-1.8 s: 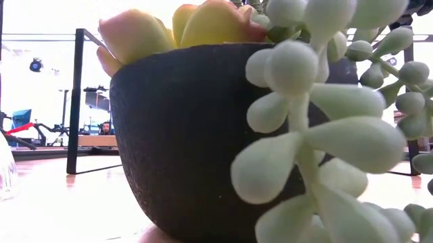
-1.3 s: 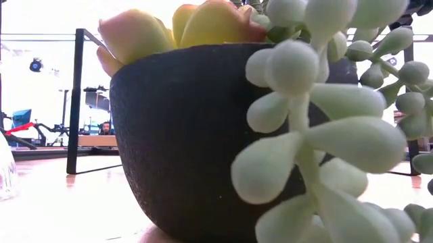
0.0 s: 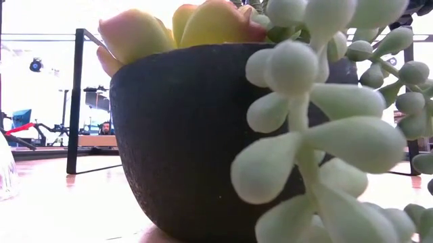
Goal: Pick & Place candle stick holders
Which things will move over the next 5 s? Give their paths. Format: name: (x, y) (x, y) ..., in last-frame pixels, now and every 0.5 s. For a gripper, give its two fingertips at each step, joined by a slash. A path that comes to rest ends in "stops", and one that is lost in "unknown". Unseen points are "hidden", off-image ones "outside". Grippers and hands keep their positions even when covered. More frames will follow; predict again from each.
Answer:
robot's left gripper: outside outside outside outside outside outside outside outside (160, 24)/(157, 23) (189, 48)/(187, 48) (198, 62)/(195, 61)

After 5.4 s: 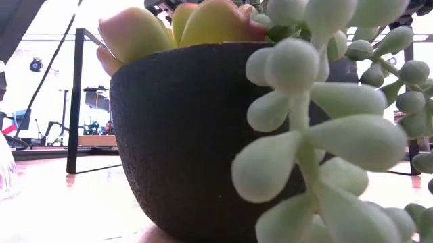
robot's left gripper: (197, 71)/(195, 70) (197, 74)/(195, 73) (198, 83)/(196, 82) (195, 84)/(193, 83) (198, 86)/(195, 84) (200, 85)/(197, 83) (203, 84)/(195, 79) (203, 47)/(197, 40) outside outside outside

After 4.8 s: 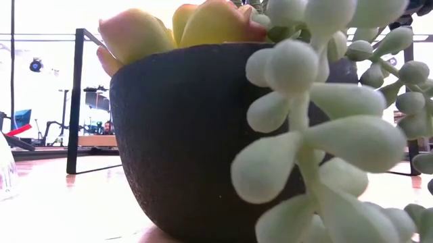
clear glass candlestick holder: (4, 155) (4, 155) (1, 158) (6, 148) (58, 72) (114, 46) hidden hidden hidden hidden hidden
robot's left gripper: outside outside outside outside (46, 12)/(44, 6) (123, 21)/(123, 18) (140, 42)/(141, 40) (142, 48)/(143, 46) (139, 46)/(139, 44) (135, 56)/(136, 54) (139, 55)/(139, 52)

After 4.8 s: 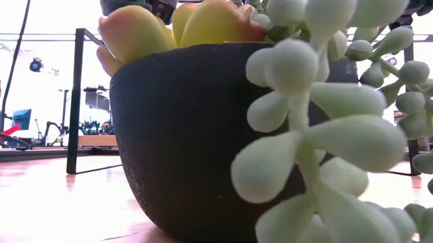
robot's left gripper: (138, 55)/(138, 52) (134, 67)/(134, 65) (142, 68)/(143, 66) (137, 71)/(137, 69) (136, 75)/(136, 73) (137, 76)/(139, 72) (135, 73)/(137, 69) (133, 70)/(135, 66) (132, 70)/(135, 66) stops

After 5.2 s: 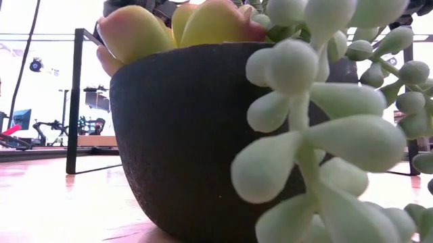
robot's left gripper: (133, 68)/(135, 65) (138, 54)/(140, 49) (140, 26)/(143, 20) outside outside outside outside (85, 1)/(85, 1) (97, 33)/(97, 33) (109, 60)/(109, 60) (111, 77)/(111, 77)

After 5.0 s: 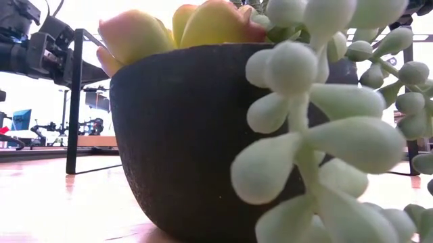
robot's right gripper: (361, 19)/(361, 19) (361, 19)/(361, 19) (360, 18)/(360, 18) outside outside outside outside outside outside outside outside

